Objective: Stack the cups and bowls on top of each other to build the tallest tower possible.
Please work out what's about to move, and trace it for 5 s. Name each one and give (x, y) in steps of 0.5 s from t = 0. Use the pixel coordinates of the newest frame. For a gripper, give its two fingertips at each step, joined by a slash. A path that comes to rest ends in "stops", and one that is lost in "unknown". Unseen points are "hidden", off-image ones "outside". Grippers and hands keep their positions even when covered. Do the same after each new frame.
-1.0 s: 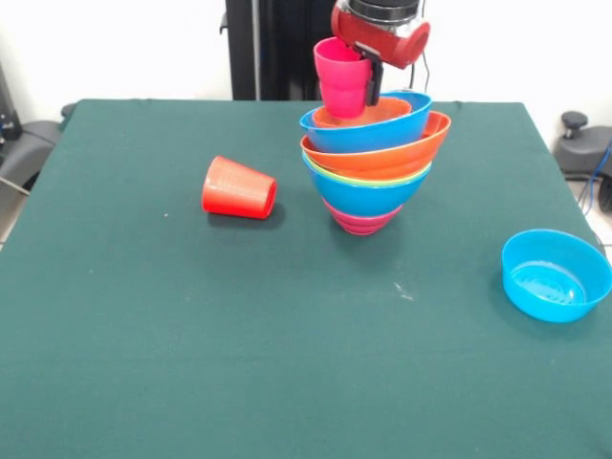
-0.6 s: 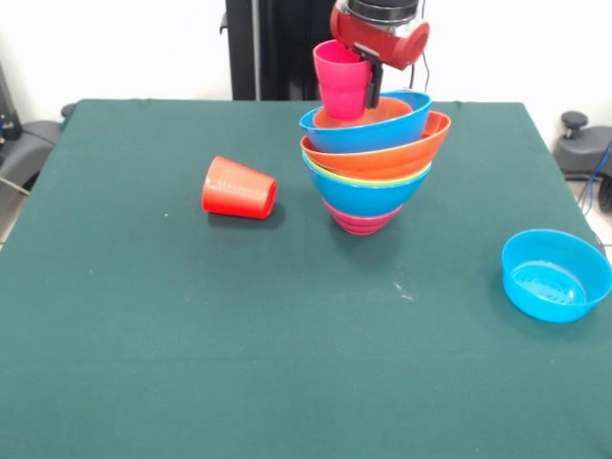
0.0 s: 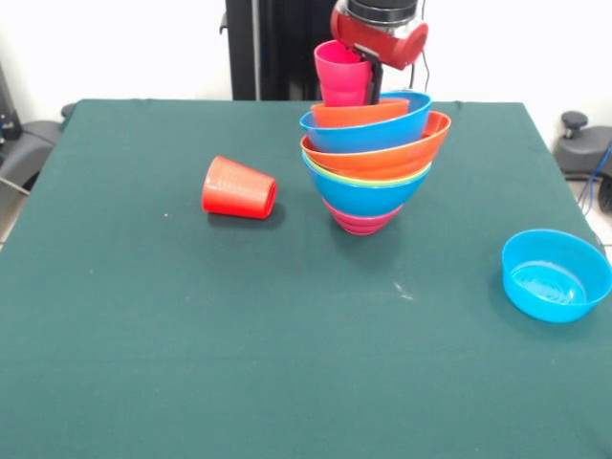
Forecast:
pink cup: (343, 79) (345, 79) (346, 80) (347, 82) (345, 93) (344, 109) (346, 113) stops
gripper: (367, 105)/(367, 105) (368, 105)/(368, 105) (369, 106)/(369, 106) (370, 109)/(370, 109) (374, 111)/(374, 111) (392, 121)/(362, 107) (393, 119)/(363, 106) (385, 110)/(356, 97) (382, 62)/(352, 48) (387, 26)/(353, 12) (344, 29)/(308, 14)

